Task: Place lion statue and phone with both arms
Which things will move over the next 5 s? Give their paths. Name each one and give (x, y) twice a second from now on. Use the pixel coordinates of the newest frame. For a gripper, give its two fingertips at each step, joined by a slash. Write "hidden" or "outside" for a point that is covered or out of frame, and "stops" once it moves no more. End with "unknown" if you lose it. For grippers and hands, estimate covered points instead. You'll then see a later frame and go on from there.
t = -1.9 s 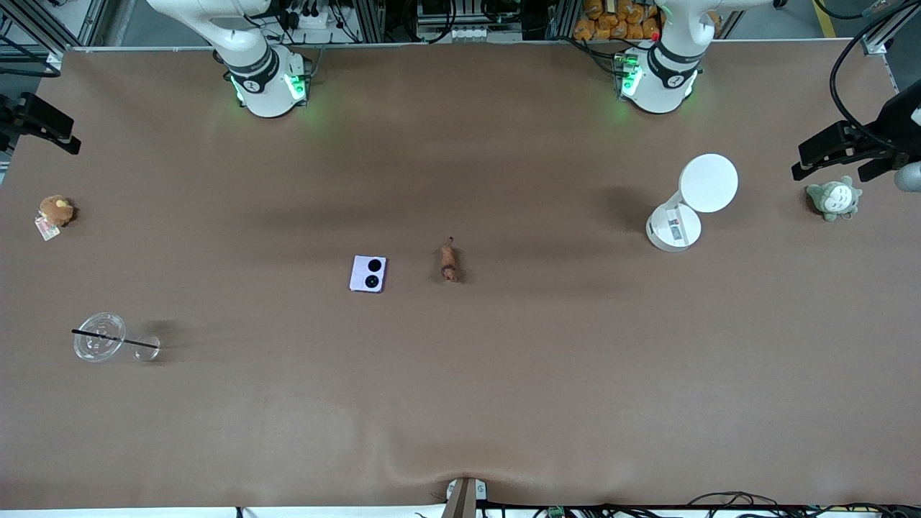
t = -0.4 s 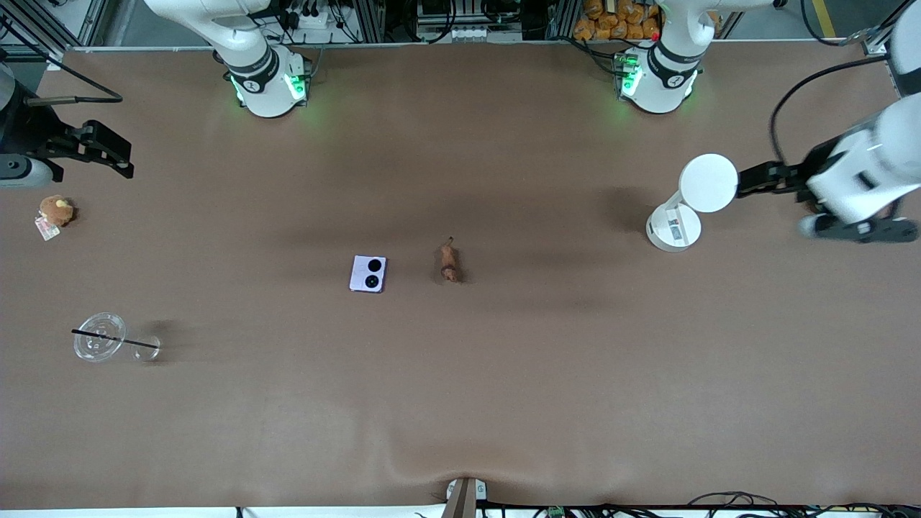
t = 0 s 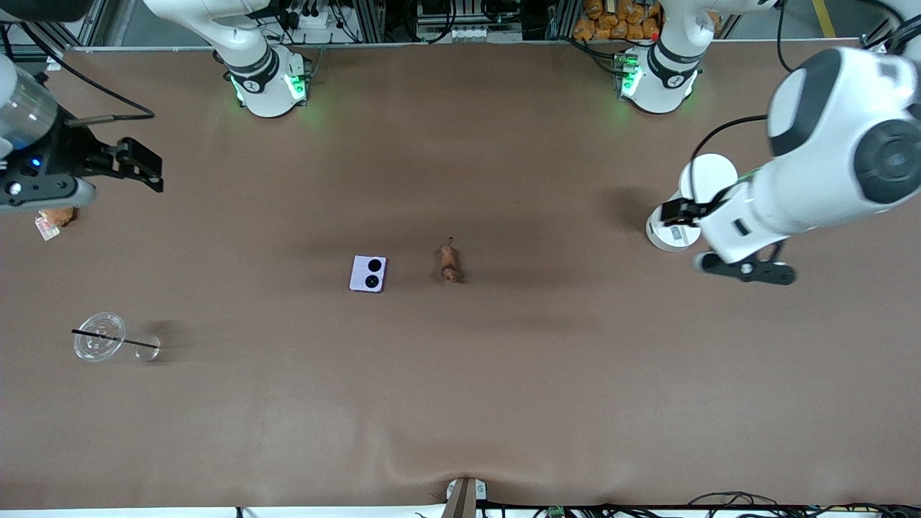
robot's left gripper: (666, 224)/(718, 232) (566, 238)/(614, 239) (488, 232)/(533, 228) (444, 238)/(485, 234) (430, 250)/(469, 245) (434, 256)/(465, 252) (444, 261)/(459, 259) (458, 269)/(471, 267) (511, 253)/(524, 252) (556, 237)/(569, 237) (594, 242)/(607, 242)
robot's right gripper: (98, 194)/(160, 187) (133, 203)/(193, 193) (137, 206)/(196, 195) (143, 213)/(202, 202) (144, 213)/(202, 203) (146, 215)/(204, 204) (154, 216)/(212, 205) (179, 220)/(236, 206) (189, 230)/(245, 215) (242, 256)/(292, 243) (302, 277)/(346, 274)

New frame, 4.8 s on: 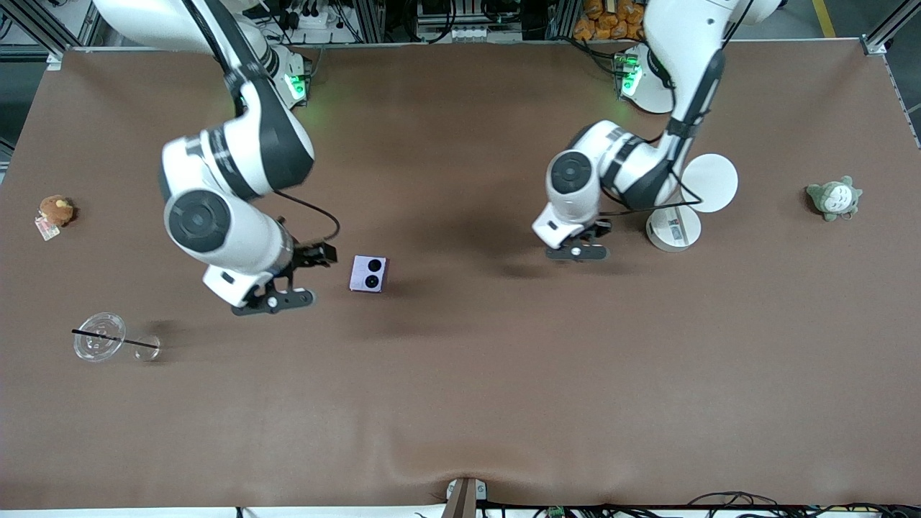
lavender folded phone: (368, 273) (368, 273) (368, 273) (368, 273) (368, 273) (368, 274) (367, 275) (334, 293) (271, 322) (208, 337) (204, 342)
robot's left gripper: (573, 239)/(586, 239) (608, 240)/(621, 240) (607, 230)/(620, 230) (607, 231)/(623, 231) (595, 243)/(635, 244) (588, 265)/(632, 262) (618, 272)/(667, 258) (626, 237)/(678, 223) (735, 197)/(801, 197) (786, 176)/(855, 181) (799, 158)/(867, 163)
robot's right gripper: (279, 268)/(325, 261) (338, 273)/(378, 275) (336, 275)/(374, 279) (341, 279)/(378, 281) (342, 278)/(378, 280) (344, 278)/(381, 280) (349, 276)/(385, 278) (344, 285)/(375, 287) (245, 326)/(277, 328) (188, 343)/(220, 343) (181, 353)/(213, 353)

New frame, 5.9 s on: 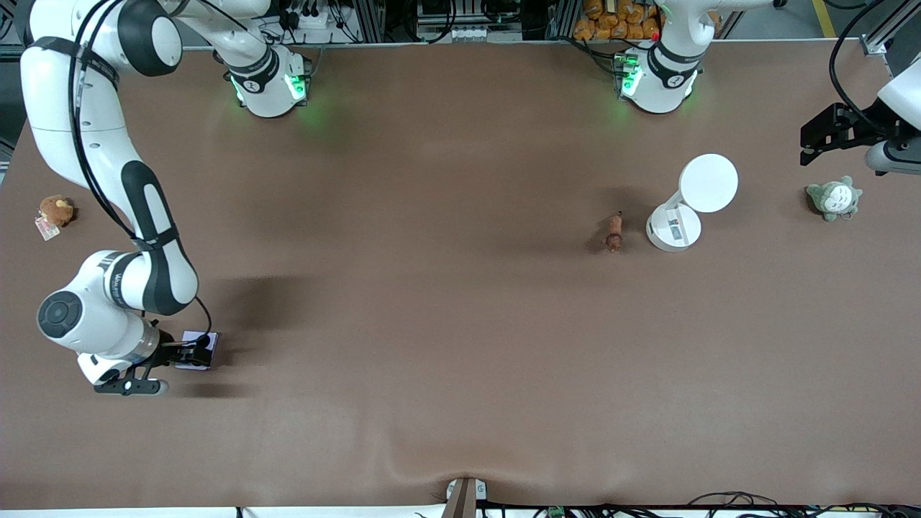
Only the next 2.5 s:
robot's right gripper: (168, 361)/(206, 362) (138, 359)/(180, 359) (126, 317)/(172, 314) (86, 257)/(138, 254) (48, 204)/(105, 205) (30, 202)/(90, 202)

